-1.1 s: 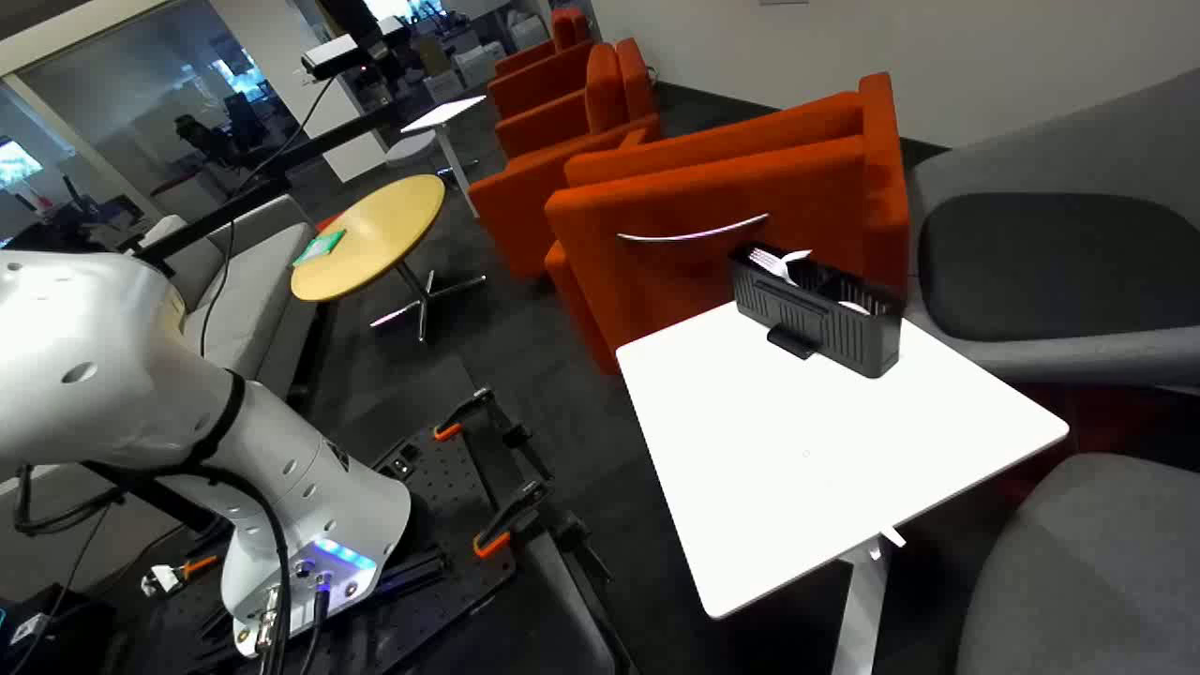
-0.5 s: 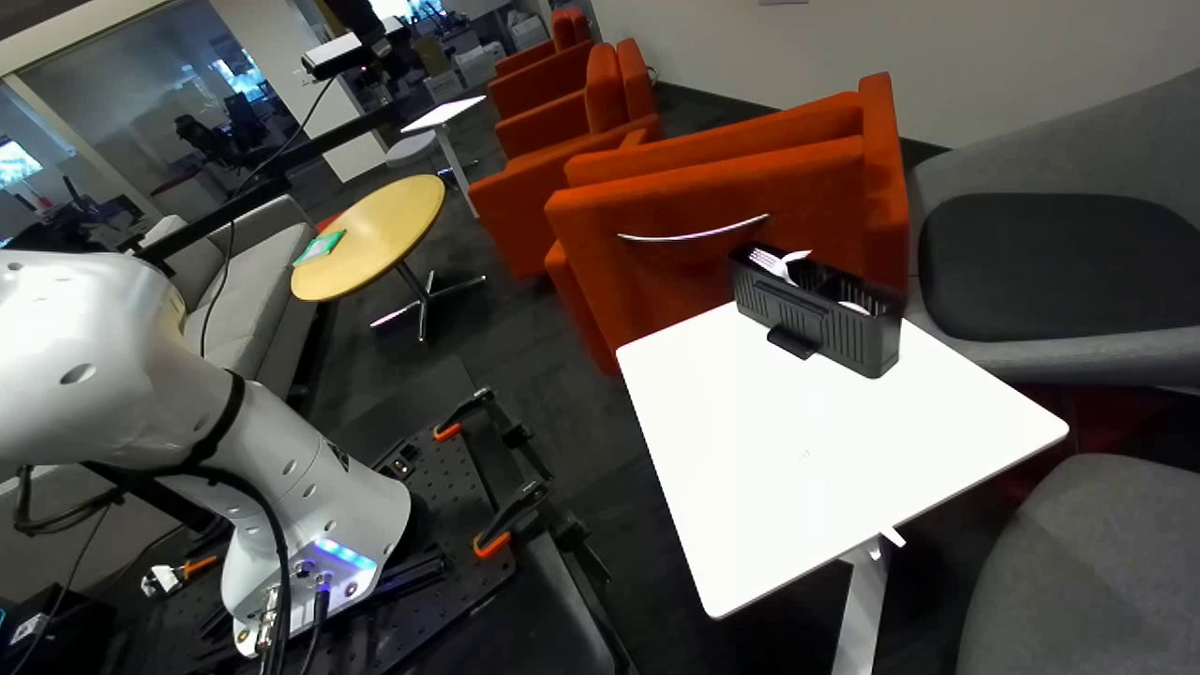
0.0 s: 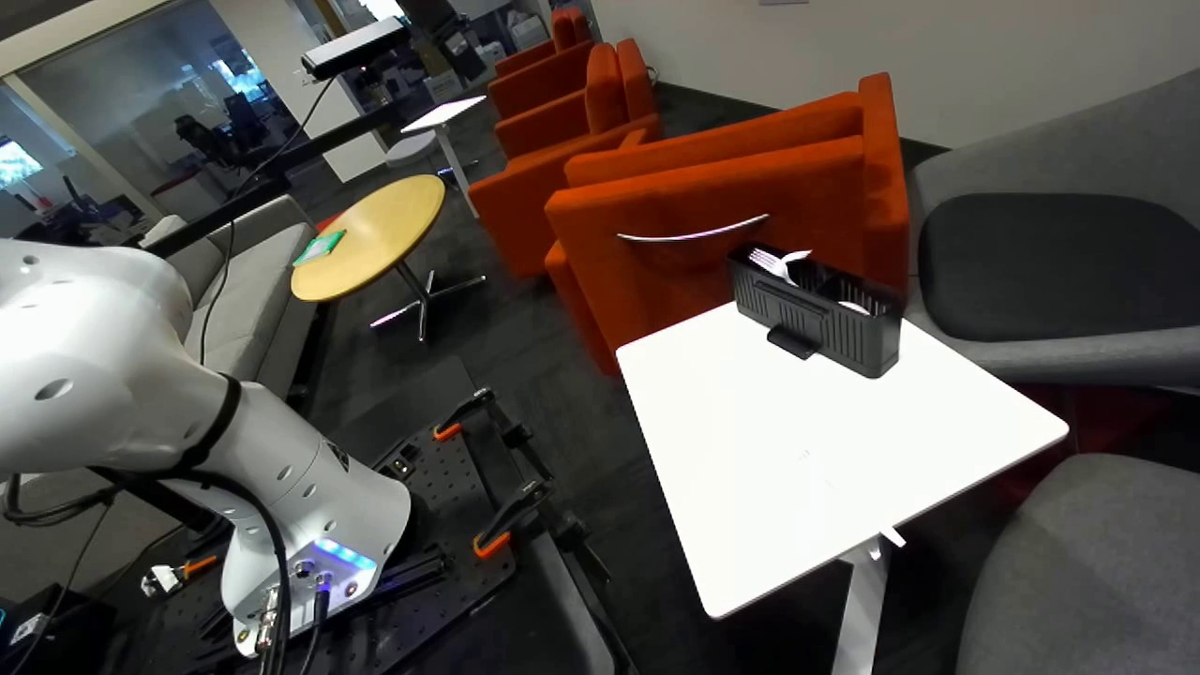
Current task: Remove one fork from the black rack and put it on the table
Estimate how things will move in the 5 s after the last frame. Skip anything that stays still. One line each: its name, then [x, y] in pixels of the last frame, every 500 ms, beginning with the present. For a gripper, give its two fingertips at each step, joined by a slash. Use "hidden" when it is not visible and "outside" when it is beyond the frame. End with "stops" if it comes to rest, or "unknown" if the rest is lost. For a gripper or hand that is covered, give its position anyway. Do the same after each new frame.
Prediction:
gripper: [483, 72]/[471, 71] [614, 141]/[592, 145] [634, 188]/[615, 186] [680, 198]/[652, 201] [771, 224]/[726, 229] [772, 231]/[729, 241] [775, 234]/[732, 243] [778, 237]/[735, 247] [783, 248]/[742, 257] [773, 263]/[757, 266] [764, 259]/[763, 259]

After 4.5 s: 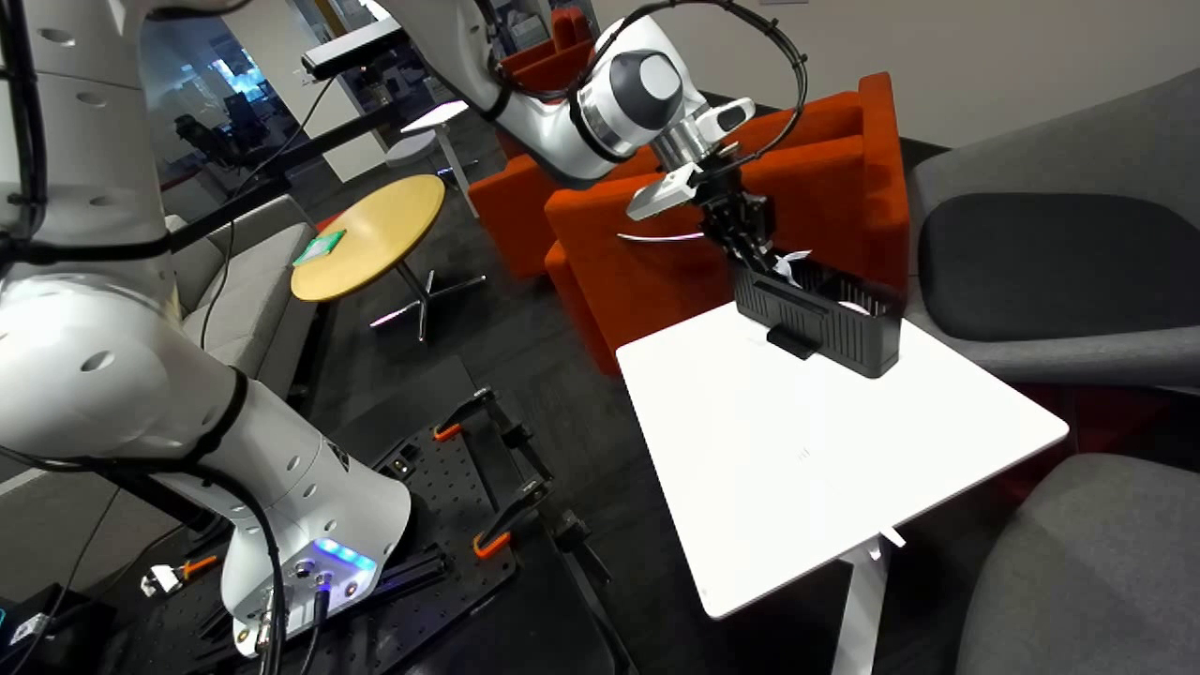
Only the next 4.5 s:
white plastic fork: [793, 287] [787, 264] [782, 240] [771, 211] [736, 224] [703, 288] [704, 342] [705, 395] [707, 431] [712, 441]
gripper: [772, 264]/[758, 266] [764, 258]/[762, 258] [755, 234]/[754, 235] [745, 183]/[744, 184] [704, 184]/[702, 185] [660, 283]/[659, 283] [659, 335]/[658, 333] [662, 377]/[661, 375] [686, 398]/[680, 384] [681, 382]/[660, 342]

